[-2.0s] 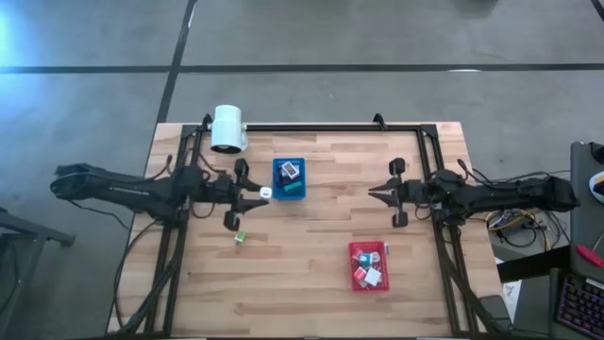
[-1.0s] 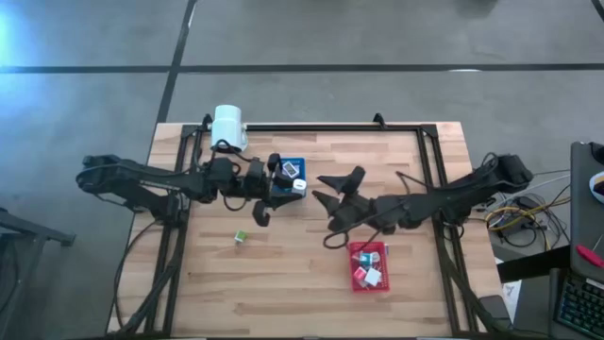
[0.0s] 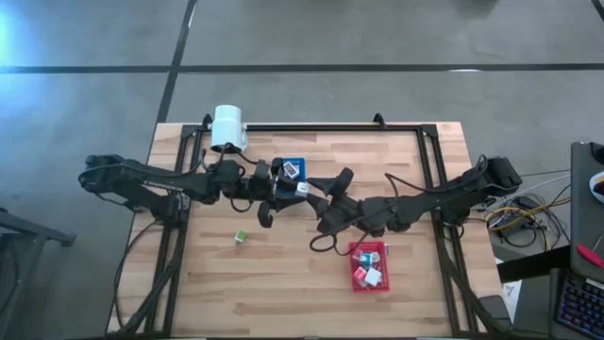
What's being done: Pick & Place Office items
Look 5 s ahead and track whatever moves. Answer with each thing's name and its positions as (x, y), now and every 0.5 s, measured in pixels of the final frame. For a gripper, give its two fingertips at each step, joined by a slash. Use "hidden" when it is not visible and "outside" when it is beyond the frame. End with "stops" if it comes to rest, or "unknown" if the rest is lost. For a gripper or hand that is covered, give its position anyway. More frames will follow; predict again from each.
small dark bottle with white cap: (302, 191) (302, 192) (302, 192) (302, 190) (301, 189) (300, 190) (308, 198) (330, 199) (348, 206) (379, 209) (400, 206)
left gripper: (305, 187)/(306, 199) (305, 188)/(306, 199) (305, 188)/(306, 199) (305, 187)/(306, 198) (304, 185)/(305, 196) (302, 181)/(305, 198) (292, 176)/(291, 197) (262, 175)/(261, 192) (245, 188)/(245, 189) stops
right gripper: (306, 178)/(302, 193) (303, 182)/(300, 192) (303, 182)/(300, 192) (303, 180)/(300, 191) (301, 180)/(297, 191) (301, 180)/(297, 192) (308, 188)/(303, 200) (330, 188)/(325, 201) (345, 195)/(342, 209) (375, 201)/(374, 216) (397, 198)/(396, 213)

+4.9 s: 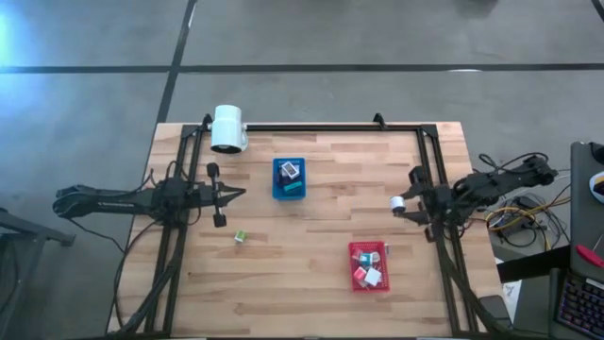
small dark bottle with white cap: (397, 206) (406, 205) (402, 206) (401, 206) (391, 203) (377, 207) hidden hidden hidden hidden hidden
right gripper: (394, 198)/(394, 213) (403, 197)/(402, 212) (399, 197)/(398, 212) (398, 197)/(397, 212) (388, 194)/(387, 210) (375, 200)/(375, 213) (362, 227)/(365, 239) (355, 243)/(360, 255) (352, 246)/(357, 258) (353, 245)/(357, 258) (354, 241)/(358, 256)

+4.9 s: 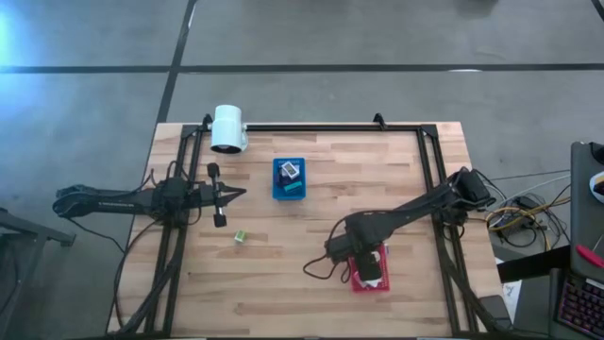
left gripper: (247, 190)/(247, 192) (247, 190)/(247, 192) (247, 190)/(247, 192) (247, 190)/(247, 192) (247, 188)/(247, 190) (244, 182)/(244, 184) (241, 182)/(241, 186) (239, 195)/(237, 203) (244, 211)/(239, 224) (246, 224)/(239, 239) (244, 230)/(238, 243)
right gripper: (353, 244)/(358, 260) (356, 229)/(360, 242) (359, 214)/(361, 225) (368, 198)/(369, 205) (382, 186)/(382, 187) (382, 188)/(382, 190) (382, 190)/(382, 192) stops

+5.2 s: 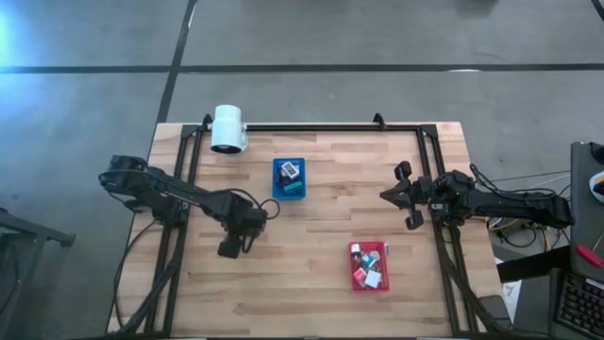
small green and white stamp: hidden hidden hidden (238, 209) (237, 207) (237, 206) (245, 205) (286, 212) (334, 238) (363, 252) (368, 260)
left gripper: (243, 231)/(238, 244) (243, 231)/(238, 242) (251, 218)/(245, 233) (243, 199)/(240, 217) (243, 198)/(239, 216) (242, 197)/(239, 215) (249, 196)/(247, 214) (289, 204)/(289, 222) (341, 230)/(334, 248) (368, 245)/(361, 260) (373, 254)/(365, 268)
right gripper: (379, 195)/(379, 196) (379, 195)/(379, 196) (379, 195)/(379, 196) (379, 195)/(379, 196) (377, 193)/(377, 194) (375, 191)/(375, 192) (374, 189)/(374, 191) (373, 188)/(373, 190) (374, 187)/(374, 189) stops

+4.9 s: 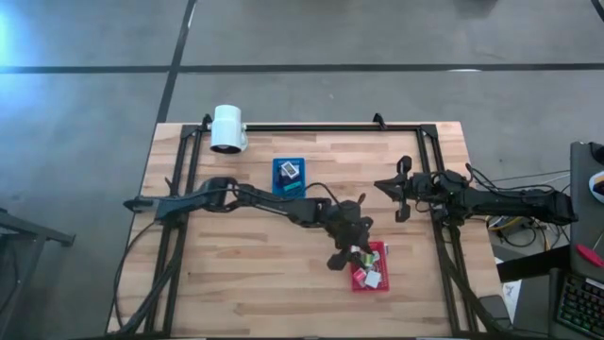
left gripper: (373, 254)/(365, 268) (374, 253)/(364, 269) (368, 246)/(358, 261) (319, 222)/(315, 229) (257, 195)/(257, 197) (236, 183)/(236, 185) (238, 188)/(238, 190) (240, 192)/(240, 193) (238, 189)/(238, 190) (234, 182)/(234, 183) (230, 175)/(230, 176)

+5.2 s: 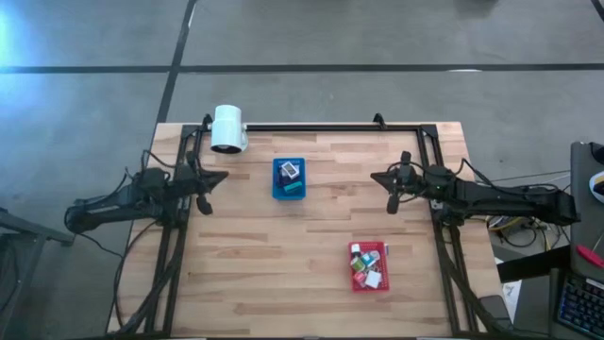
left gripper: (228, 172)/(228, 174) (233, 163)/(233, 165) (240, 165)/(240, 167) (244, 170)/(244, 172) (261, 175)/(263, 180) (255, 160)/(261, 173) (266, 172)/(269, 183) (264, 181)/(265, 187) (260, 187)/(260, 188) stops
right gripper: (370, 175)/(370, 177) (371, 168)/(371, 170) (365, 172)/(365, 174) (361, 174)/(361, 176) (359, 176)/(359, 178) (357, 180)/(357, 181) (356, 180)/(356, 182) (366, 196)/(366, 198) (374, 215)/(374, 217) (362, 223)/(362, 225) (354, 226)/(354, 228)

